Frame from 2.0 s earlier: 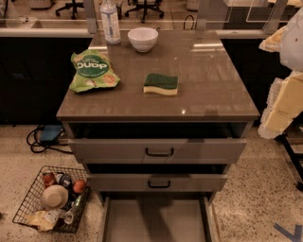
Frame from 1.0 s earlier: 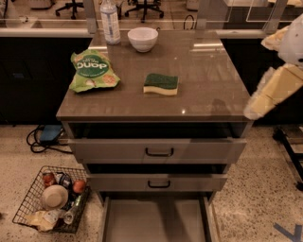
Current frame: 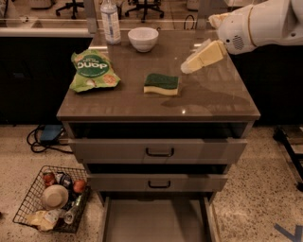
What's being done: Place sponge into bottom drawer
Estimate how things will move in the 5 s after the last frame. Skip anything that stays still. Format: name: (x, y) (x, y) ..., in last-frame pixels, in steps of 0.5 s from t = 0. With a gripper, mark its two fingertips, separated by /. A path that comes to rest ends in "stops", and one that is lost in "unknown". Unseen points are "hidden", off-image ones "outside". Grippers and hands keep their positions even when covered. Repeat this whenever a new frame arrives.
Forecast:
robot gripper: (184, 69)/(210, 19) (182, 69)/(208, 20) (173, 71)/(195, 28) (164, 76)/(182, 38) (163, 84)/(179, 48) (165, 91)/(180, 58) (166, 99)/(179, 68) (162, 100)/(176, 70) (161, 95)/(171, 72) (161, 90)/(168, 74) (161, 90)/(168, 73)

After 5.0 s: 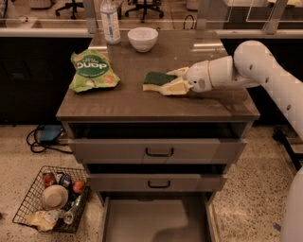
green and yellow sponge: (160, 83) (165, 84) (174, 85) (186, 105) (198, 126) (211, 147) (226, 167) (222, 169) (208, 185) (193, 206) (184, 217)
robot gripper: (161, 90)/(168, 73) (166, 91)/(173, 74) (176, 94)/(182, 73) (189, 116)/(194, 92) (201, 139)/(206, 112) (215, 161)/(218, 132) (229, 183)/(232, 154) (225, 184)/(228, 155) (211, 199)/(214, 172) (196, 219)/(199, 193) (186, 231)/(190, 204)

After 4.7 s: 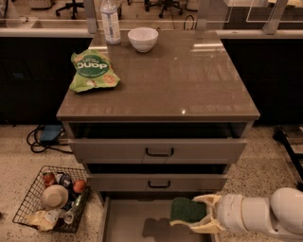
green and yellow sponge: (188, 212) (182, 219) (174, 222) (165, 224) (153, 231) (144, 237) (145, 236) (145, 236) (144, 237) (143, 237) (141, 238)
robot gripper: (190, 226)/(194, 199) (184, 233)/(188, 206) (177, 235)/(180, 209) (167, 235)/(172, 212) (156, 239)/(160, 219) (148, 240)/(152, 225) (148, 240)/(152, 225) (148, 240)/(152, 226) (148, 240)/(151, 227) (146, 240)/(150, 227) (144, 240)/(148, 227)

